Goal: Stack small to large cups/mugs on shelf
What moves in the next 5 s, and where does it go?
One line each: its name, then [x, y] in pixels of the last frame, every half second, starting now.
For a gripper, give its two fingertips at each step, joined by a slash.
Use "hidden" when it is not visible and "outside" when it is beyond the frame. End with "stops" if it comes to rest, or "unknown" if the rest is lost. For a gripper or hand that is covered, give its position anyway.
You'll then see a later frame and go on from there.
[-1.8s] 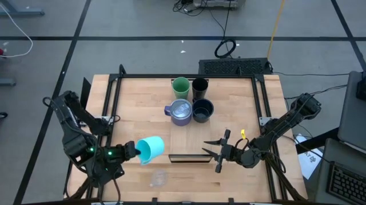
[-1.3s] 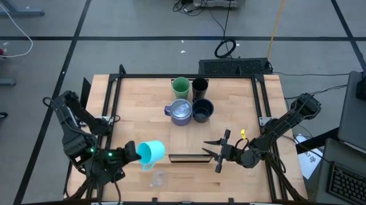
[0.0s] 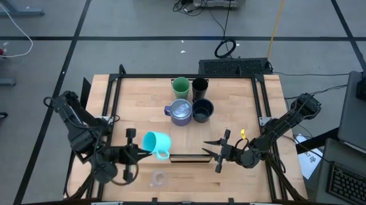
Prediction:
turquoise mug: [157, 145] [164, 141] [172, 138] [175, 134] [177, 136] stops
robot's left gripper: [152, 153]/[152, 154] [158, 150]/[158, 150] [167, 146]/[167, 146] [171, 139]/[171, 139] [172, 142]/[172, 142] [175, 143]/[175, 143] [176, 140]/[176, 140] [177, 139]/[176, 141] [176, 139]/[176, 141] [174, 141]/[173, 143] [164, 148]/[164, 150]

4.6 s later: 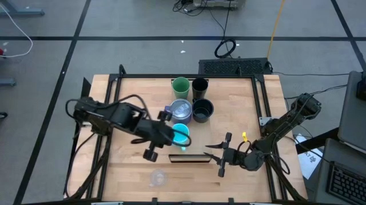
robot's left gripper: [172, 140]/[172, 142] [162, 153]/[161, 155] [152, 153]/[152, 155] [148, 150]/[148, 152] [148, 151]/[148, 153] [143, 156]/[143, 158] [138, 162]/[137, 164] [136, 169]/[136, 171] [137, 178]/[136, 180] [133, 188]/[131, 191] [143, 180]/[138, 185]
robot's right gripper: [204, 152]/[205, 147] [205, 154]/[206, 148] [204, 158]/[205, 152] [194, 171]/[196, 165] [182, 190]/[183, 181] [167, 203]/[170, 190] outside/[165, 195] [163, 204]/[166, 191] [166, 204]/[168, 192] outside/[169, 193] outside/[171, 194]

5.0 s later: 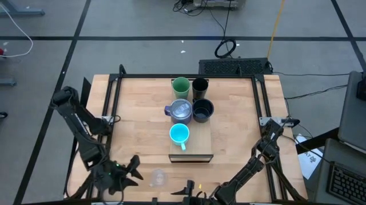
robot's left gripper: [143, 180]/[138, 185] [151, 174]/[146, 177] [153, 178]/[147, 179] [152, 176]/[150, 176] [152, 176]/[152, 176] [152, 179]/[152, 179] [152, 180]/[152, 180] [154, 178]/[154, 178] [155, 178]/[155, 179] [157, 180]/[157, 180] [157, 179]/[157, 182]
robot's right gripper: outside/[171, 194] outside/[174, 193] outside/[175, 195] outside/[175, 195] outside/[175, 195] [172, 204]/[175, 192] [165, 193]/[169, 181] [162, 183]/[165, 174] [161, 176]/[163, 170] [162, 175]/[162, 172] [162, 174]/[162, 173]

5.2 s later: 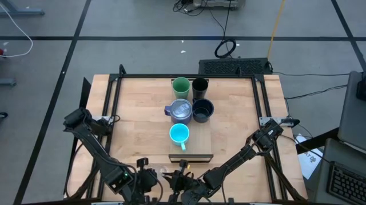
clear plastic cup: [160, 174] [160, 175] [161, 178] [164, 183] [171, 187] [173, 182] [177, 172] [186, 164] [199, 147] [199, 139] [198, 137]
robot's left gripper: [156, 179]/[156, 183] [154, 173]/[153, 183] [149, 169]/[149, 179] [145, 155]/[146, 165] [143, 146]/[145, 155] [148, 155]/[150, 164] [151, 159]/[151, 167] [153, 148]/[153, 157] [152, 135]/[153, 144] [157, 131]/[158, 140] [158, 131]/[158, 140]
robot's right gripper: [162, 174]/[162, 173] [162, 176]/[162, 175] [163, 179]/[163, 179] [167, 184]/[167, 183] [179, 191]/[179, 190] [179, 185]/[179, 184] [184, 178]/[184, 177] [194, 166]/[194, 165] [208, 148]/[208, 147] [207, 138]/[207, 138] [206, 137]/[206, 136]

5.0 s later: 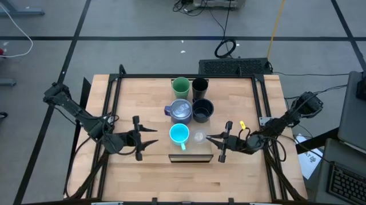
robot's left gripper: [158, 131]/[158, 140] [158, 131]/[158, 140] [158, 131]/[159, 139] [161, 125]/[162, 133] [163, 126]/[163, 127] [166, 123]/[166, 124] [163, 116]/[163, 116] [157, 118]/[157, 118] [153, 120]/[153, 120] stops
robot's right gripper: [206, 137]/[206, 136] [206, 136]/[207, 133] [209, 137]/[211, 131] [215, 140]/[216, 134] [224, 135]/[224, 134] [228, 136]/[228, 136] [232, 132]/[232, 132] [231, 132]/[231, 132] [229, 130]/[229, 130] [228, 128]/[228, 128] [228, 124]/[228, 124]

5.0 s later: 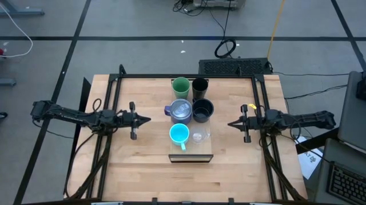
robot's left gripper: [151, 119]/[151, 120] [151, 119]/[151, 120] [150, 120]/[150, 120] [150, 122]/[150, 122] [149, 123]/[149, 123] [145, 122]/[145, 122] stops

